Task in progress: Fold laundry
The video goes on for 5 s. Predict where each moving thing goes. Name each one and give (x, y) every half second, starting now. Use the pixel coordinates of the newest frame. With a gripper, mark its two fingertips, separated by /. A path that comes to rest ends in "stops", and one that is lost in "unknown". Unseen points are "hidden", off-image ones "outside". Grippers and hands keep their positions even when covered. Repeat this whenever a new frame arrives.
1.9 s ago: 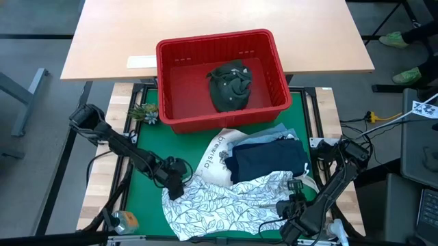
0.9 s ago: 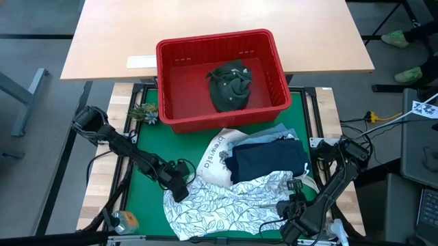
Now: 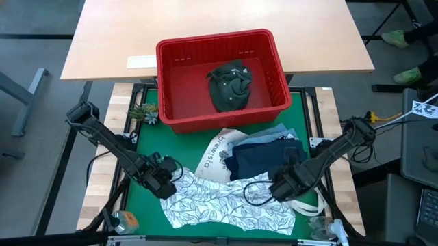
white leaf-print shirt: (229, 202) (228, 201) (228, 201) (228, 201) (228, 201) (228, 199) (227, 189) (226, 179) (226, 175) (226, 177) (227, 186)
robot's left gripper: (172, 176)/(172, 177) (179, 172)/(181, 177) (189, 166)/(193, 170) (192, 168)/(195, 172) (197, 172)/(198, 173) (194, 169)/(194, 169) (181, 147)/(181, 147) (179, 137)/(179, 137) (179, 130)/(179, 130) (179, 134)/(179, 134) (179, 152)/(179, 152)
robot's right gripper: (284, 169)/(284, 169) (284, 170)/(284, 169) (284, 170)/(284, 169) (284, 170)/(284, 169) (284, 170)/(284, 169) (283, 165)/(283, 164) (280, 140)/(280, 140) (280, 120)/(280, 119) (282, 114)/(282, 114) (281, 116)/(282, 116) (280, 133)/(280, 133)

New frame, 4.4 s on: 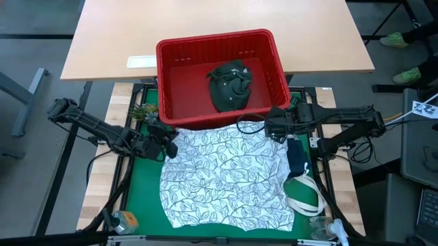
white leaf-print shirt: (226, 176) (227, 184) (228, 188) stops
robot's left gripper: (179, 133)/(179, 133) (179, 147)/(179, 147) (181, 167)/(181, 167) (181, 183)/(181, 183) (178, 189)/(178, 193) (188, 181)/(189, 184) (185, 169)/(186, 171) (176, 165)/(178, 166) (176, 162)/(178, 164) (175, 159)/(177, 161) (170, 157)/(172, 159)
robot's right gripper: (281, 116)/(282, 116) (279, 129)/(279, 128) (288, 153)/(288, 153) (291, 180)/(292, 180) (294, 185)/(294, 182) (296, 180)/(298, 173) (281, 171)/(283, 165) (288, 169)/(290, 163) (289, 167)/(291, 160) (286, 161)/(288, 155) (293, 161)/(295, 155)

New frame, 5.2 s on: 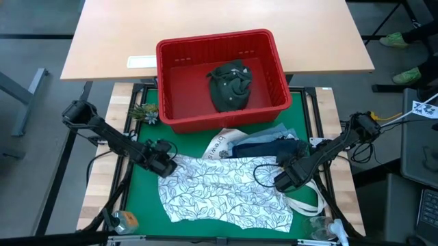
robot's left gripper: (167, 155)/(168, 156) (167, 154)/(169, 155) (180, 173)/(181, 175) (189, 200)/(189, 203) (190, 210)/(190, 216) (190, 210)/(190, 215) (191, 208)/(190, 215) (190, 211)/(187, 219) (182, 219)/(180, 229) (182, 213)/(181, 222) (180, 214)/(179, 221)
robot's right gripper: (293, 160)/(296, 154) (294, 160)/(296, 154) (290, 173)/(292, 167) (286, 214)/(286, 207) (285, 219)/(286, 211) (288, 224)/(288, 216) (292, 233)/(290, 226) (289, 231)/(287, 224) stops

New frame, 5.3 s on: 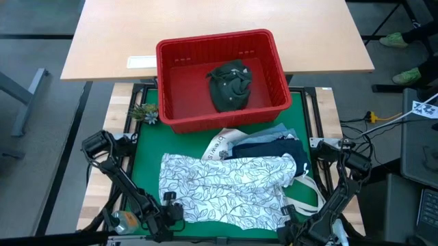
white leaf-print shirt: (227, 191) (227, 189) (228, 178) (230, 175) stops
robot's left gripper: (179, 218)/(179, 219) (174, 211)/(174, 211) (165, 189)/(165, 189) (171, 171)/(171, 171) (172, 163)/(172, 163) (172, 158)/(173, 160) (170, 158)/(173, 163) (179, 174)/(181, 177) (181, 179)/(183, 182) (178, 179)/(179, 182) (172, 177)/(174, 180)
robot's right gripper: (288, 228)/(287, 228) (286, 217)/(285, 217) (284, 193)/(284, 193) (285, 169)/(285, 169) (288, 156)/(288, 156) (288, 155)/(288, 154) (290, 161)/(291, 156) (284, 185)/(285, 180) (277, 188)/(278, 183) (289, 177)/(289, 172) (292, 177)/(292, 173)

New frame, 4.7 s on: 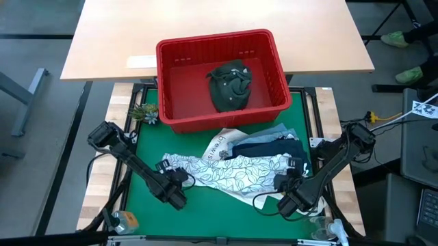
robot's left gripper: (174, 177)/(176, 180) (173, 179)/(174, 182) (185, 184)/(186, 187) (177, 181)/(178, 184) (175, 182)/(176, 185) (176, 185)/(178, 189) (166, 177)/(168, 180) (162, 169)/(169, 176) (163, 168)/(170, 173) (168, 171)/(175, 176) (176, 176)/(177, 177)
robot's right gripper: (289, 177)/(290, 172) (290, 180)/(291, 175) (273, 191)/(273, 186) (288, 181)/(289, 176) (291, 181)/(291, 177) (288, 186)/(289, 181) (286, 189)/(286, 184) stops

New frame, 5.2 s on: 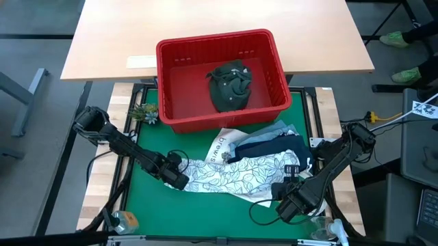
white leaf-print shirt: (234, 174) (238, 174) (250, 174) (261, 174) (266, 174) stops
robot's left gripper: (176, 176)/(176, 177) (186, 180)/(186, 180) (215, 174)/(215, 174) (244, 171)/(244, 171) (272, 177)/(272, 177) (282, 176)/(282, 176) (282, 174)/(282, 174) (281, 172)/(282, 173) (282, 167)/(283, 175) (262, 172)/(262, 179) (244, 177)/(244, 182)
robot's right gripper: (286, 189)/(286, 184) (288, 183)/(288, 178) (285, 184)/(285, 179) (283, 187)/(282, 182) (286, 186)/(284, 181) (288, 179)/(287, 173) (288, 179)/(287, 173) (288, 179)/(287, 173) (287, 178)/(286, 172) (285, 179)/(284, 174) (289, 179)/(288, 174)

